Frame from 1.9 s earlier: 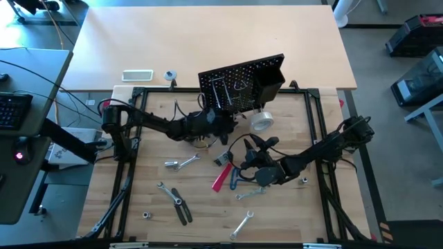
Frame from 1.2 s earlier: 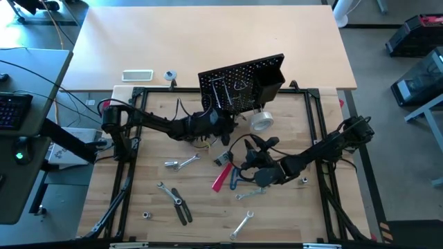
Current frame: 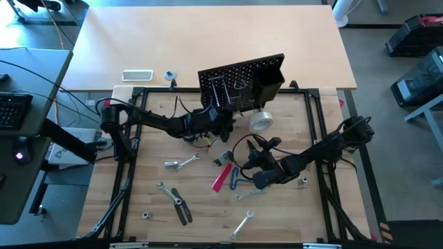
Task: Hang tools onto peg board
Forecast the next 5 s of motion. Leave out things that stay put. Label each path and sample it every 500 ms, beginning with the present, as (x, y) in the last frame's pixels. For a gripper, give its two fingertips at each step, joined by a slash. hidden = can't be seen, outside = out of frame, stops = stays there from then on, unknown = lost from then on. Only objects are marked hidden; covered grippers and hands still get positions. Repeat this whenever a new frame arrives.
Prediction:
robot's left gripper: (234, 116)/(235, 119) (231, 114)/(233, 117) (230, 112)/(232, 114) (228, 110)/(232, 115) (228, 112)/(232, 117) (224, 110)/(228, 115) (224, 113)/(229, 119) (221, 114)/(226, 121) (207, 117)/(211, 124) (197, 116)/(201, 123) (197, 118)/(201, 124)
robot's right gripper: (248, 140)/(252, 136) (248, 140)/(252, 136) (248, 141)/(252, 136) (248, 142)/(252, 137) (248, 142)/(253, 137) (248, 142)/(252, 137) (245, 142)/(250, 138) (234, 144)/(238, 138) (233, 129)/(237, 124) (231, 118)/(236, 113) (230, 117)/(233, 114)

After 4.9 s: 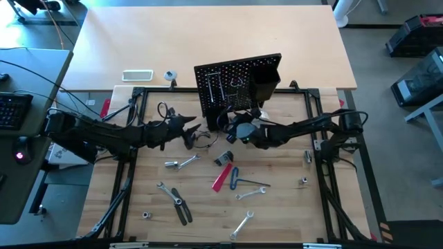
robot's right gripper: (230, 118)/(234, 114) (231, 114)/(232, 114) (231, 116)/(231, 116) (230, 117)/(230, 117) (231, 119)/(235, 115) (231, 113)/(237, 109) (231, 108)/(236, 105) (231, 108)/(232, 108) (229, 107)/(229, 107) (231, 106)/(231, 106) (227, 105)/(228, 105)

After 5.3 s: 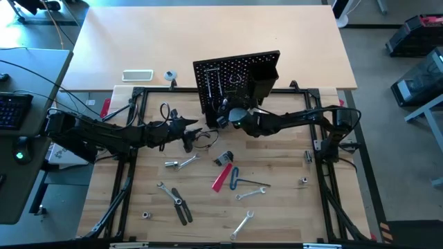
long silver socket: (171, 165) (171, 165) (171, 165) (171, 165) (171, 165) hidden hidden hidden hidden hidden (180, 157)
robot's left gripper: (199, 121)/(202, 128) (199, 121)/(202, 128) (199, 122)/(202, 129) (198, 126)/(201, 134) (193, 143)/(194, 150) (179, 159)/(180, 165) (172, 162)/(172, 169) (169, 161)/(170, 168) (169, 164)/(169, 168) (172, 162)/(173, 167) (182, 153)/(182, 158)
robot's right gripper: (228, 103)/(228, 103) (227, 104)/(231, 102) (229, 108)/(233, 105) (233, 114)/(237, 111) (228, 143)/(230, 138) (228, 155)/(229, 150) (233, 158)/(234, 152) (232, 157)/(233, 152) (231, 157)/(232, 152) (230, 157)/(231, 152) (223, 156)/(224, 150)

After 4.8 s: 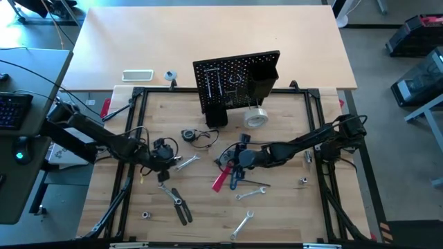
long silver socket: (176, 158) (186, 155) (197, 151) (205, 149) (210, 149) (213, 149) (213, 149) (213, 147) (214, 140) (216, 134) (219, 128)
robot's left gripper: (176, 159)/(177, 163) (191, 148)/(192, 153) (201, 149)/(201, 154) (209, 148)/(209, 154) (213, 150)/(212, 155) (215, 150)/(215, 155) (215, 148)/(215, 154) (215, 147)/(215, 153) (209, 134)/(212, 146) (200, 133)/(203, 144) (199, 134)/(202, 146)
robot's right gripper: (226, 157)/(227, 151) (217, 156)/(217, 150) (212, 151)/(213, 143) (212, 152)/(212, 142) (212, 152)/(212, 142) (211, 152)/(210, 142) (211, 150)/(211, 144) (211, 150)/(211, 144) (211, 142)/(212, 137) (213, 131)/(214, 126) (215, 126)/(217, 122)

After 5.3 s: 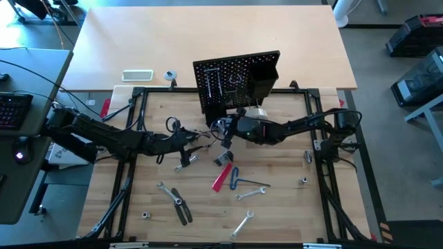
robot's left gripper: (199, 135)/(203, 146) (200, 135)/(203, 147) (200, 136)/(203, 147) (200, 136)/(203, 148) (200, 136)/(203, 148) (194, 142)/(196, 153) (175, 168)/(173, 180) (157, 200)/(154, 211) (148, 207)/(145, 219) (149, 208)/(146, 221) (146, 206)/(144, 219)
robot's right gripper: (217, 123)/(219, 119) (218, 120)/(220, 116) (218, 120)/(220, 117) (219, 122)/(220, 118) (219, 123)/(222, 118) (218, 126)/(221, 119) (217, 133)/(219, 125) (217, 137)/(219, 129) stops

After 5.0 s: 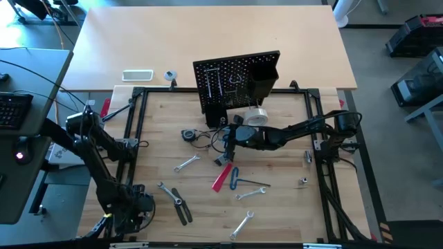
robot's left gripper: (146, 206)/(144, 219) (154, 201)/(153, 211) (155, 196)/(155, 202) (164, 187)/(164, 192) (175, 176)/(174, 181) (191, 167)/(190, 172) (200, 165)/(198, 170) (202, 166)/(200, 171) (204, 165)/(201, 173) (200, 162)/(197, 172) (188, 151)/(186, 161)
robot's right gripper: (216, 138)/(219, 130) (217, 138)/(219, 130) (217, 138)/(219, 131) (217, 139)/(219, 131) (217, 140)/(219, 132) (219, 148)/(220, 140) (221, 159)/(221, 151) (221, 161)/(221, 153) (221, 161)/(221, 153) (218, 166)/(218, 157) (213, 163)/(213, 155)

